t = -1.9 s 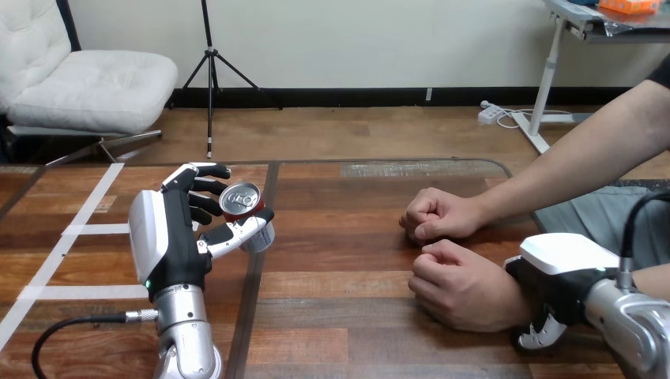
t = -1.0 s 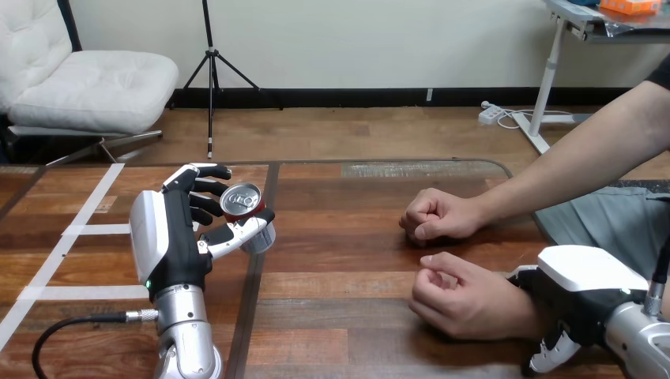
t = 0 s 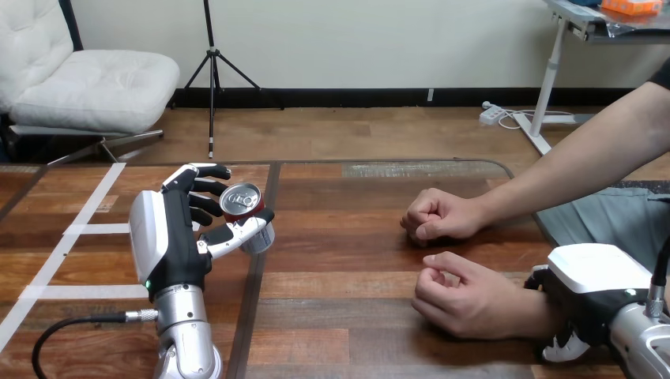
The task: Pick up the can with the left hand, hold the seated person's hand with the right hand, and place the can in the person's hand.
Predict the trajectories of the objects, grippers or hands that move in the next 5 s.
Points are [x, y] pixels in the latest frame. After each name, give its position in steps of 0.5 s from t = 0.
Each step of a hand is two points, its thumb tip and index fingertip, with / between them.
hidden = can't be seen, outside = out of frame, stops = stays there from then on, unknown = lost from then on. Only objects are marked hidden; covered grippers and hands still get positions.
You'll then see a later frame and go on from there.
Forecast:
right robot hand: [540, 356]/[528, 285] [541, 350]/[531, 280] [542, 344]/[534, 276] [543, 339]/[538, 271] [542, 336]/[540, 264] [539, 329]/[540, 257] [535, 323]/[538, 251] [528, 318]/[532, 244] [517, 313]/[521, 236] [501, 310]/[502, 232] [486, 310]/[485, 230]
person's left hand: [424, 260]/[431, 278] [426, 257]/[431, 276] [428, 254]/[431, 273] [431, 250]/[430, 270] [435, 244]/[424, 264] [433, 239]/[417, 257] [426, 233]/[406, 250] [419, 222]/[390, 242] [416, 207]/[375, 231] [400, 200]/[357, 227] [384, 196]/[337, 230]

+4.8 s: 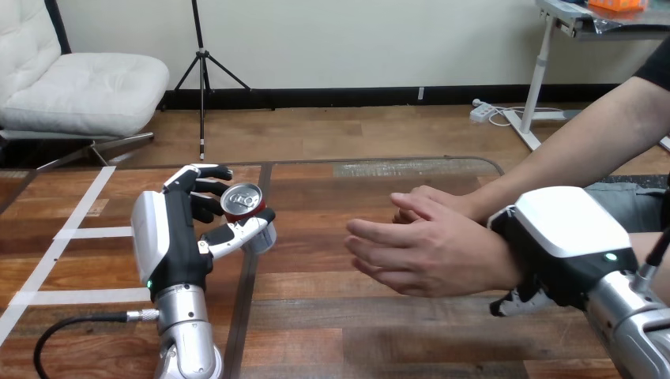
red and silver drink can: [249, 218] [260, 216] [271, 214] [280, 212] [289, 211] [302, 213] [316, 218] [328, 223] [335, 230] [337, 234] [337, 237]
left robot hand: [273, 214]/[231, 175] [284, 212]/[243, 172] [295, 211]/[255, 169] [304, 210]/[265, 167] [313, 210]/[275, 166] [326, 212]/[289, 166] [340, 219]/[305, 172] [353, 227]/[319, 177] [361, 235]/[326, 183] [365, 241]/[330, 186] [366, 245]/[330, 189]
right robot hand: [492, 309]/[492, 229] [476, 311]/[474, 231] [460, 313]/[457, 232] [448, 315]/[443, 233] [444, 317]/[438, 234] [442, 318]/[434, 235] stops
person's left hand: [392, 197]/[347, 225] [373, 196]/[322, 238] [354, 195]/[297, 252] [343, 193]/[280, 262] [340, 191]/[274, 265] [340, 193]/[273, 267] [343, 193]/[278, 268] [346, 193]/[285, 267] [347, 196]/[300, 256] [349, 203]/[306, 247] [349, 205]/[308, 249]

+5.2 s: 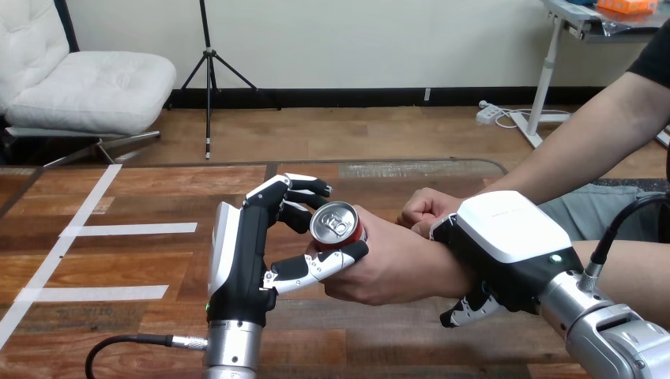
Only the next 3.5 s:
red and silver drink can: [337, 239] [340, 239] [344, 240] [353, 236] [358, 242] [364, 248] [372, 255] [390, 261]
left robot hand: [366, 247]/[330, 191] [370, 247]/[334, 189] [372, 252]/[337, 186] [378, 256]/[344, 180] [380, 255]/[340, 172] [383, 253]/[336, 163] [384, 252]/[332, 155] [381, 249]/[327, 152]
right robot hand: [442, 319]/[432, 236] [443, 319]/[433, 236] [447, 322]/[436, 237] [451, 330]/[436, 238] [450, 330]/[432, 237] [449, 331]/[429, 236] [446, 327]/[428, 230] [437, 308]/[437, 200]
person's left hand: [350, 206]/[309, 250] [352, 206]/[311, 250] [356, 208]/[314, 250] [363, 207]/[321, 246] [370, 214]/[327, 253] [376, 221]/[334, 259] [385, 229]/[343, 265] [404, 239]/[360, 272]

